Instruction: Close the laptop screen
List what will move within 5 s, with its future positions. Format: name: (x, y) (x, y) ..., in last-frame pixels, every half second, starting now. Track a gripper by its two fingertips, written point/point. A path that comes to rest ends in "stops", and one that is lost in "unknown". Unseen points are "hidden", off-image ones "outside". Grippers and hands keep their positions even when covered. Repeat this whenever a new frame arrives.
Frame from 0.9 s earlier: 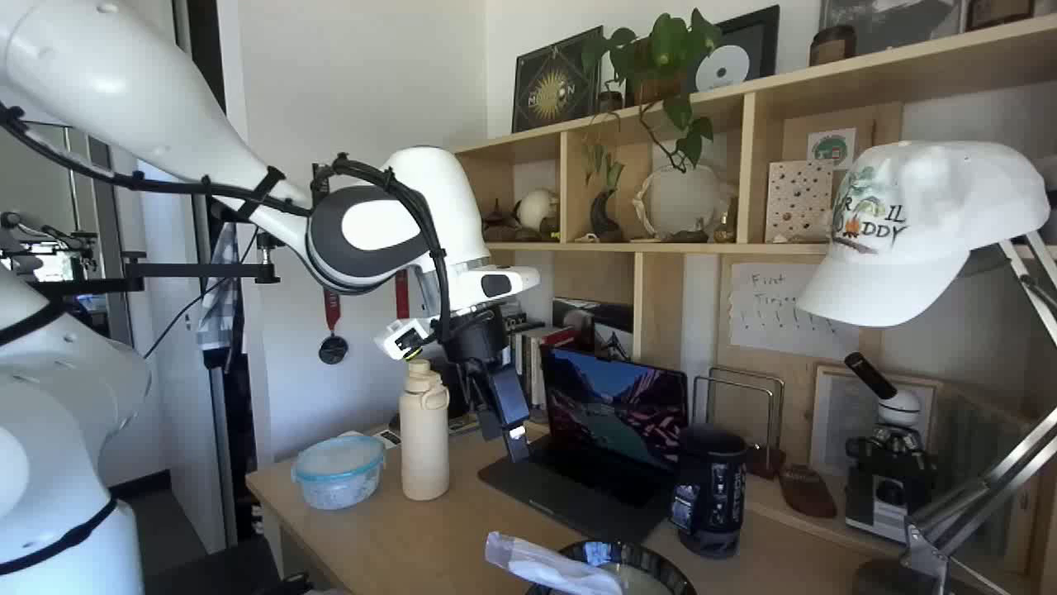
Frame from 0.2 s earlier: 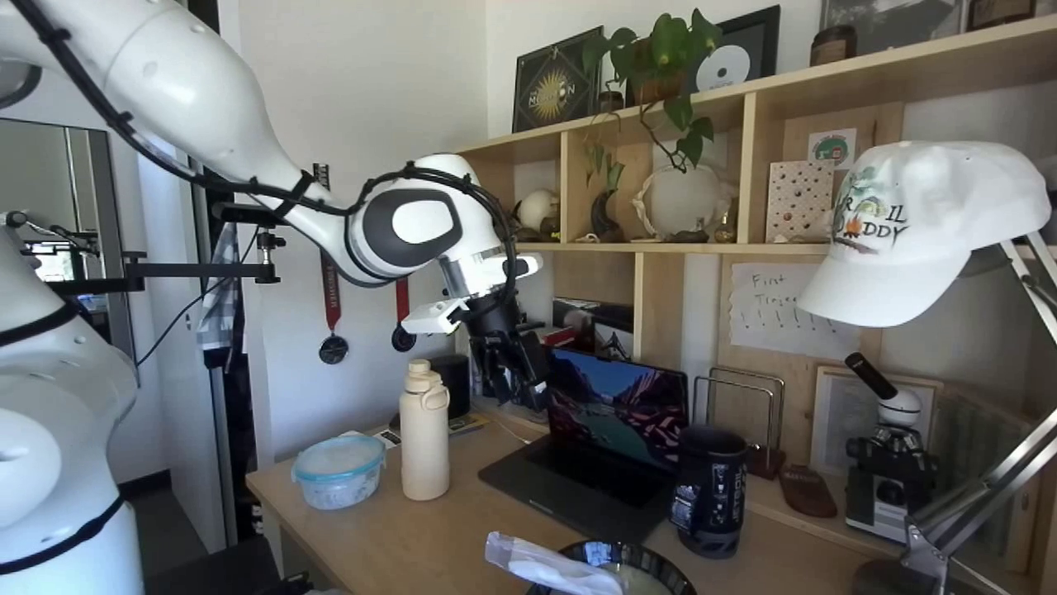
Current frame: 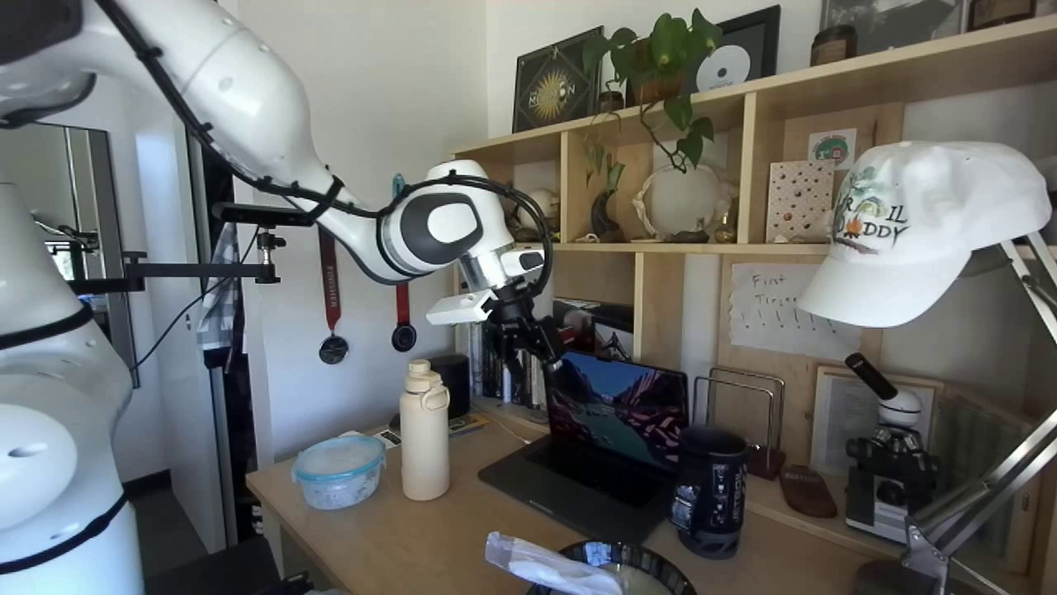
dark gray laptop: (593, 448) (593, 448) (593, 448) (593, 448) (593, 448) (593, 448) (590, 450) (587, 456) (584, 467) (581, 477) (579, 482)
gripper: (558, 382)/(522, 380) (593, 349)/(555, 352) (603, 324)/(568, 328) (605, 335)/(571, 337) (606, 349)/(572, 350) (605, 353)/(571, 353) (602, 369)/(569, 366) (592, 398)/(560, 391) (575, 436)/(543, 425) (557, 465)/(527, 450) (544, 478)/(516, 462)

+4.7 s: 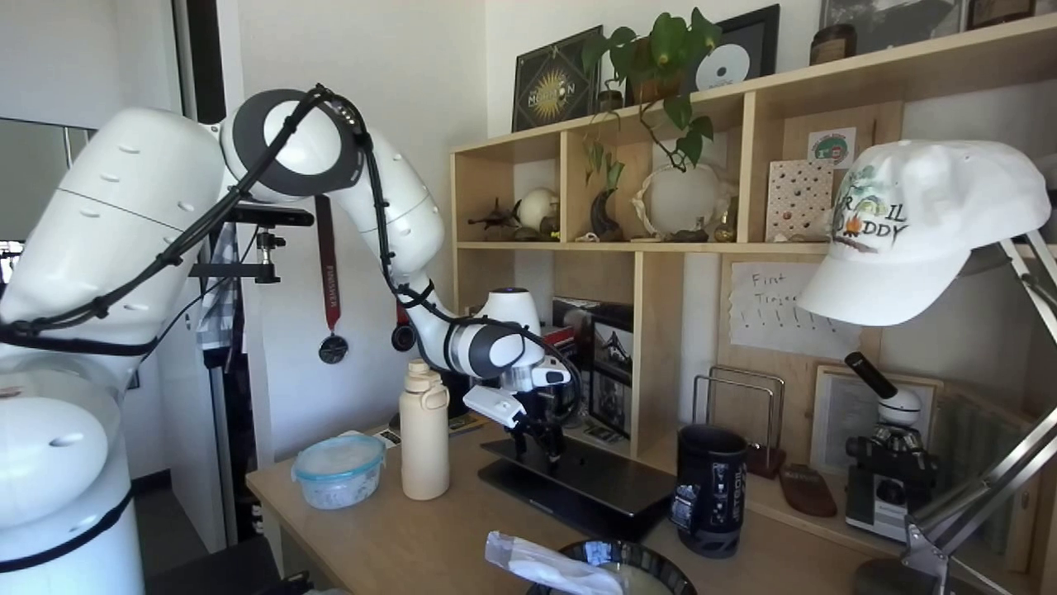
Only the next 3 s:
gripper: (554, 469)/(524, 454) (540, 486)/(511, 469) (541, 496)/(513, 479) (548, 489)/(521, 472) (573, 446)/(545, 432) (575, 391)/(543, 383) (559, 360)/(526, 354)

